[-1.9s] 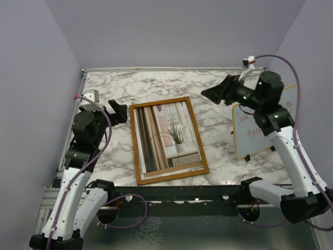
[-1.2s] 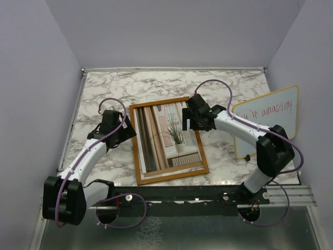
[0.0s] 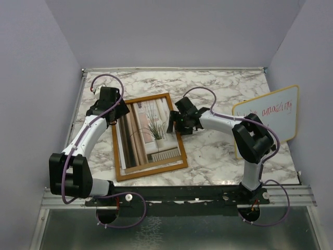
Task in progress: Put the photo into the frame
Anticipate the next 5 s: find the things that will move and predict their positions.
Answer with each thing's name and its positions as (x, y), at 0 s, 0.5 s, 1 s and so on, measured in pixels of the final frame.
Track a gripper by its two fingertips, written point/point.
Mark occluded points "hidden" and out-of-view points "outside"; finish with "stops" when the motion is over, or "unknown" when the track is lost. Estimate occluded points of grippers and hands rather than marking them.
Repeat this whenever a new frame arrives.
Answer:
wooden picture frame: (146, 134) (122, 132) (116, 132) (116, 132) (114, 131) (108, 118) (111, 116) (120, 113) (137, 105) (159, 97) (177, 94)
photo of a potted plant: (147, 132) (125, 128) (119, 127) stops
brown backing board: (148, 134) (126, 131) (120, 130) stops
clear plastic sheet: (147, 132) (125, 128) (119, 127) stops
robot's left gripper: (108, 119)/(124, 111) (116, 126)/(131, 118) (131, 127)/(145, 122) (142, 127)/(151, 125) (144, 125)/(146, 125) (139, 108)/(142, 108) (142, 106)/(144, 105) (147, 104)/(149, 104) (160, 91)/(162, 90) (175, 80)/(176, 79) (185, 78)/(185, 77)
robot's right gripper: (167, 133)/(180, 134) (142, 132)/(152, 134) (156, 136)/(168, 137) (170, 145)/(182, 145) (171, 143)/(182, 144) (163, 141)/(174, 141) (149, 132)/(156, 130) (143, 123)/(150, 123) (164, 108)/(174, 109) (163, 107)/(172, 107) (171, 107)/(172, 108)

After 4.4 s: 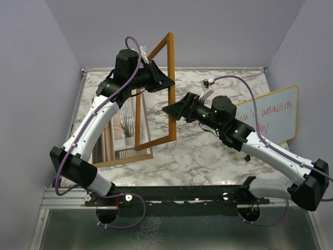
wooden picture frame: (155, 98) (176, 94) (182, 94) (193, 98) (199, 107) (197, 115) (191, 121) (188, 124) stops
robot's left gripper: (172, 83)/(174, 82) (184, 78)/(184, 77) (185, 76)/(186, 73) (168, 86)/(175, 77) (136, 100)/(150, 93) (128, 112)/(144, 106) (121, 119)/(138, 113) (119, 119)/(136, 113) (120, 121)/(135, 116) (120, 126)/(131, 119) (118, 132)/(128, 125)
robot's right gripper: (164, 108)/(174, 109) (171, 107)/(173, 108) (172, 106)/(173, 106) (176, 106)/(178, 107) (173, 123)/(176, 124) (164, 134)/(167, 134) (156, 140)/(159, 140) (152, 142)/(161, 144) (154, 125)/(161, 126) (143, 119)/(148, 120) (149, 121)/(156, 124)

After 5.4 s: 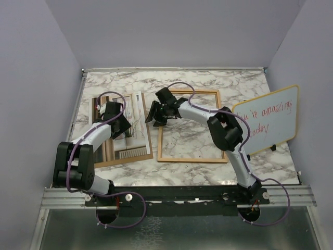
clear plastic sheet: (119, 127) (118, 127) (117, 126) (120, 121) (124, 116) (138, 121) (147, 128) (144, 126) (143, 121) (159, 113) (186, 108)
robot's left gripper: (119, 133)/(127, 127) (119, 134)/(127, 128) (119, 134)/(127, 128) (119, 133)/(127, 128) (109, 126)/(122, 118) (109, 132)/(123, 123) (115, 138)/(124, 132) (115, 136)/(124, 129) (116, 137)/(125, 130) (113, 131)/(125, 124) (131, 124)/(144, 120)
robot's right gripper: (146, 123)/(153, 126) (144, 122)/(150, 126) (141, 118)/(144, 119) (142, 116)/(142, 116) (148, 106)/(148, 106) (163, 112)/(163, 112) (171, 127)/(173, 127) (162, 125)/(168, 128) (162, 121)/(162, 121) (175, 106)/(175, 106) (199, 98)/(199, 98)

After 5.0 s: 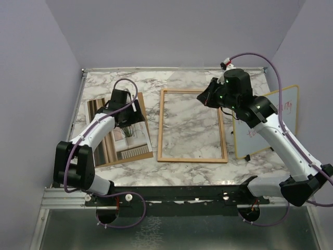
wooden picture frame: (191, 124) (191, 124) (190, 124) (183, 125) (173, 126) (169, 127) stops
photo of a potted plant: (118, 129) (118, 129) (118, 129) (116, 129) (108, 130) (104, 131) stops
brown backing board: (120, 130) (120, 130) (120, 130) (118, 130) (111, 131) (107, 132) stops
clear plastic sheet: (186, 108) (199, 110) (194, 112) (181, 112) (171, 113) (165, 113) (161, 114) stops
robot's left gripper: (132, 124)/(145, 120) (152, 123)/(164, 121) (158, 121)/(160, 120) (151, 123)/(152, 123) (137, 127)/(139, 127) (127, 116)/(135, 114) (123, 120)/(127, 118) (126, 124)/(130, 122) (128, 125)/(131, 124) stops
robot's right gripper: (199, 98)/(199, 98) (210, 99)/(210, 99) (206, 103)/(206, 103) (194, 100)/(194, 100) (186, 104)/(186, 104) (179, 99)/(179, 99) (174, 103)/(174, 103) stops

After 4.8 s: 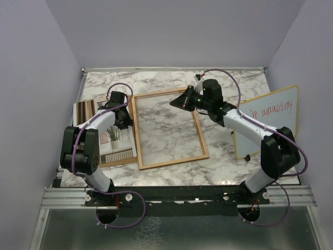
wooden picture frame: (169, 127) (168, 127) (164, 126) (163, 126) (162, 126) (162, 126) (162, 126) (161, 126) (159, 126) stops
photo of a potted plant: (104, 131) (104, 131) (101, 131) (100, 131) (99, 131) (99, 131) (99, 131) (99, 131) stops
brown backing board: (107, 132) (106, 132) (103, 132) (102, 132) (102, 132) (101, 132) (101, 132) (101, 132) (99, 133) stops
clear plastic sheet: (159, 116) (160, 116) (159, 118) (159, 119) (159, 120) (159, 120) (159, 120) (158, 121) (157, 122) (157, 123) (156, 124)
robot's right gripper: (172, 103)/(172, 103) (172, 105)/(172, 105) (173, 107)/(173, 107) (173, 110)/(173, 110) (173, 111)/(173, 111) (174, 110)/(174, 110) (174, 111)/(174, 111) (173, 107)/(173, 107) (172, 110)/(172, 110) (171, 113)/(172, 114) (168, 116)/(169, 116)

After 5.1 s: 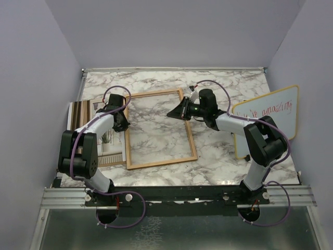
robot's left gripper: (126, 129)/(126, 129) (126, 129)/(126, 129) (125, 129)/(126, 128) (123, 119)/(127, 116) (120, 119)/(128, 115) (118, 120)/(129, 115) (117, 121)/(130, 115) (117, 121)/(131, 114) (117, 121)/(131, 114) (117, 121)/(132, 114) (120, 126)/(133, 119)
robot's right gripper: (168, 115)/(168, 116) (167, 116)/(167, 116) (167, 118)/(169, 119) (166, 116)/(170, 118) (166, 116)/(171, 118) (166, 118)/(175, 121) (168, 119)/(178, 121) (169, 122)/(182, 123) (170, 124)/(183, 124) (175, 124)/(189, 123) (182, 126)/(190, 126)

